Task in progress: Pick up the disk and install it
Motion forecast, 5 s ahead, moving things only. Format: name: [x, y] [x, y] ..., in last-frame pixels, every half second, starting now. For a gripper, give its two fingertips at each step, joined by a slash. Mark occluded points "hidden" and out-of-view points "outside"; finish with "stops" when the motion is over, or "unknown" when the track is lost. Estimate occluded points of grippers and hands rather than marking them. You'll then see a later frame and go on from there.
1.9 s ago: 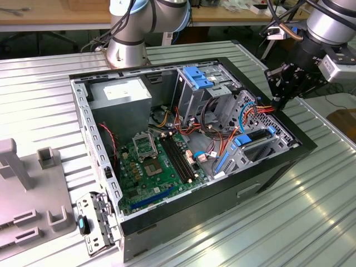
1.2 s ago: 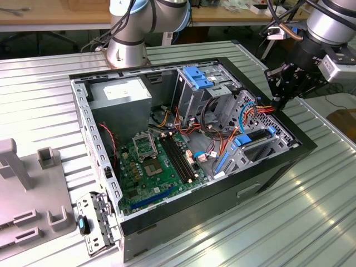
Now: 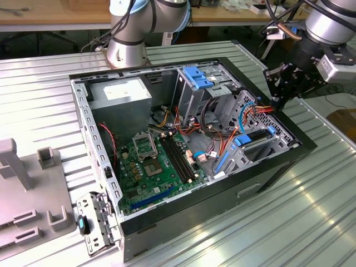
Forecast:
black SATA power connector with colored wires: [275, 108] [274, 109] [273, 110] [273, 111] [272, 111] [271, 112] [270, 113] [270, 113] stops
gripper: [274, 104]/[277, 104] [273, 105]/[276, 105] [273, 105]/[275, 105] [273, 106]/[276, 106] [272, 106]/[275, 107] [271, 107]/[274, 107] [271, 107]/[274, 108] [271, 107]/[274, 108] stops

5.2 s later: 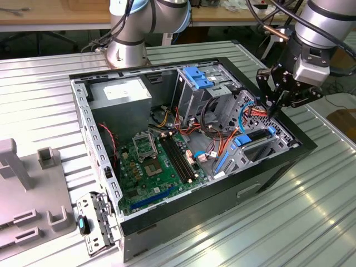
black SATA power connector with colored wires: [269, 116] [268, 116] [268, 117] [267, 118] [265, 119] [264, 120] [265, 121] [265, 122] [264, 123] [263, 124] [262, 125]
gripper: [270, 110]/[274, 111] [270, 111]/[273, 112] [270, 112]/[273, 113] [270, 113]/[273, 115] [267, 115]/[270, 116] [267, 116]/[270, 117] [269, 116]/[272, 118] [269, 117]/[271, 119] [268, 118]/[270, 120] stops

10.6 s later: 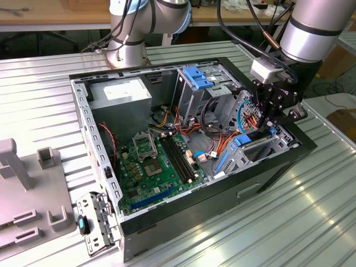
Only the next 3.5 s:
gripper: [263, 125]/[265, 127] [263, 126]/[265, 128] [263, 126]/[265, 128] [263, 123]/[267, 127] [265, 121]/[269, 124] [267, 122]/[267, 122] stops

